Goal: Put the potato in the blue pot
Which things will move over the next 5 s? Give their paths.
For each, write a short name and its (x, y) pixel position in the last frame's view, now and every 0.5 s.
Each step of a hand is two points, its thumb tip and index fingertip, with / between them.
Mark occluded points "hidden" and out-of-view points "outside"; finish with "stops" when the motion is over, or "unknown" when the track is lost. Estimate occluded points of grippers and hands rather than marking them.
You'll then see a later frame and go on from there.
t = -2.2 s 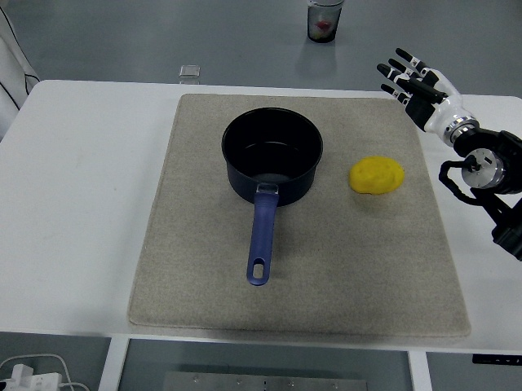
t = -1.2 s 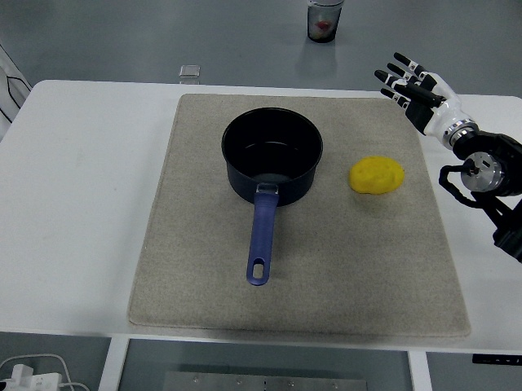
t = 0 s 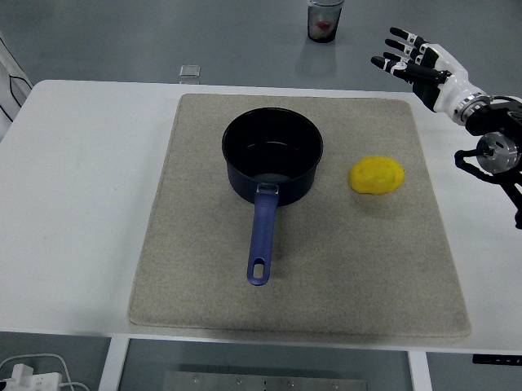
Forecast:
yellow potato: (376, 175) (376, 175) (376, 175) (376, 175) (376, 175) (376, 175) (376, 175) (375, 174) (372, 172) (373, 166) (375, 146)
white and black robot hand: (385, 67)/(391, 30) (362, 102)/(370, 57) (363, 147)/(354, 97) (374, 180)/(351, 130) (378, 189)/(352, 140) (380, 191)/(356, 142) (381, 194)/(357, 147) (383, 194)/(359, 153) (381, 190)/(359, 154) (381, 185)/(360, 149) (381, 167)/(364, 128)

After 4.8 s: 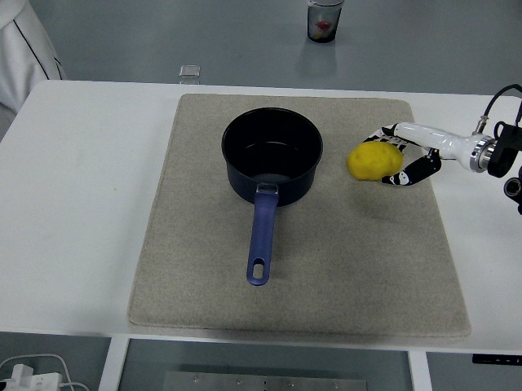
yellow potato: (375, 160) (376, 130) (338, 107) (282, 111) (267, 131) (262, 138) (265, 148) (285, 159) stops
white and black robot hand: (382, 180)/(362, 143) (381, 152)/(366, 112) (348, 129)/(328, 86) (301, 132)/(271, 89) (286, 149)/(257, 108) (281, 157)/(254, 113) (282, 151)/(256, 101) (295, 118)/(278, 60) (325, 106)/(327, 56) (352, 92)/(364, 58) (367, 83)/(383, 56)

